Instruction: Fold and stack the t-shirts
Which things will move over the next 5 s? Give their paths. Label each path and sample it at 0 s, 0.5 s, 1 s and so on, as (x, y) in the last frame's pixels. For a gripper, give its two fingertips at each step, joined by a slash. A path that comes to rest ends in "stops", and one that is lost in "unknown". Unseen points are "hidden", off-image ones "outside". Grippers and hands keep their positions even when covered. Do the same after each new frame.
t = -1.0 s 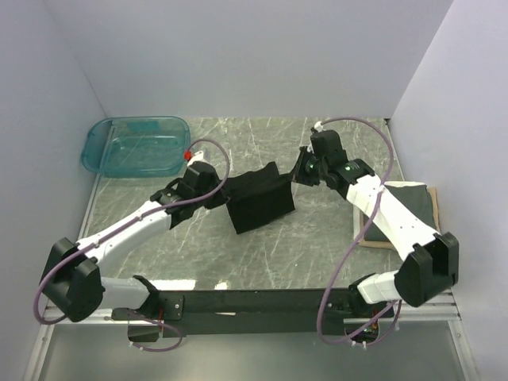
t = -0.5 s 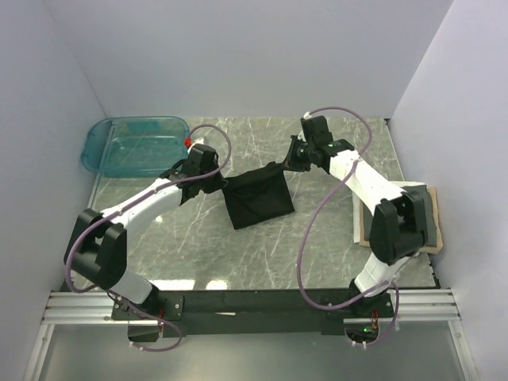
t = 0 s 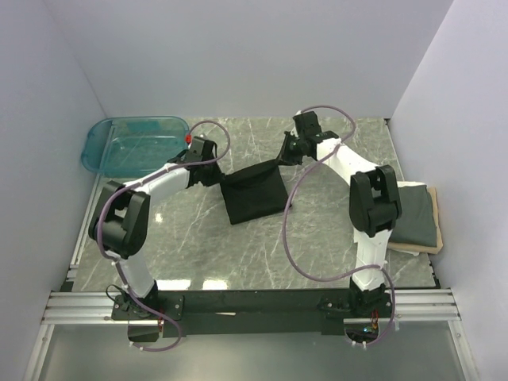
black t-shirt: (255, 192) (255, 193) (255, 193) (255, 193) (255, 193) (255, 193) (252, 195) (265, 206) (309, 212) (349, 208) (370, 207)
robot's left gripper: (221, 179)/(223, 178) (215, 177)/(237, 167) (229, 178)/(249, 169) (228, 181)/(248, 172) (201, 175)/(224, 165) (189, 212)/(211, 201) (188, 209)/(208, 199) (191, 211)/(210, 202) stops
robot's right gripper: (276, 163)/(276, 163) (273, 162)/(287, 167) (263, 180)/(276, 185) (266, 185)/(279, 190) (277, 171)/(293, 172) (269, 187)/(284, 186) (267, 193)/(271, 192) (282, 205)/(282, 205) (330, 209)/(330, 209) (356, 192)/(356, 192) (373, 185)/(373, 185)

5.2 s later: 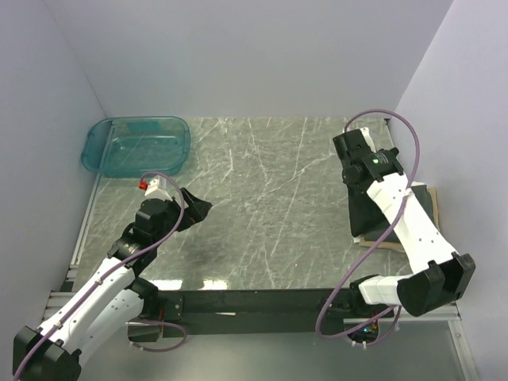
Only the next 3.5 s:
black t-shirt: (378, 206) (387, 205) (392, 203) (396, 205) (399, 206) stops
robot's left gripper: (190, 213)/(210, 204) (189, 212)/(209, 203) (188, 212)/(208, 203) (187, 213)/(207, 203) (185, 213)/(206, 203) (182, 207)/(202, 196) (158, 200)/(178, 184) (148, 211)/(167, 192)
robot's right gripper: (382, 184)/(382, 184) (396, 181)/(396, 181) (413, 187)/(413, 187) (423, 196)/(423, 196) (404, 194)/(434, 199) (392, 159)/(417, 177) (356, 174)/(376, 184) (347, 181)/(366, 189)

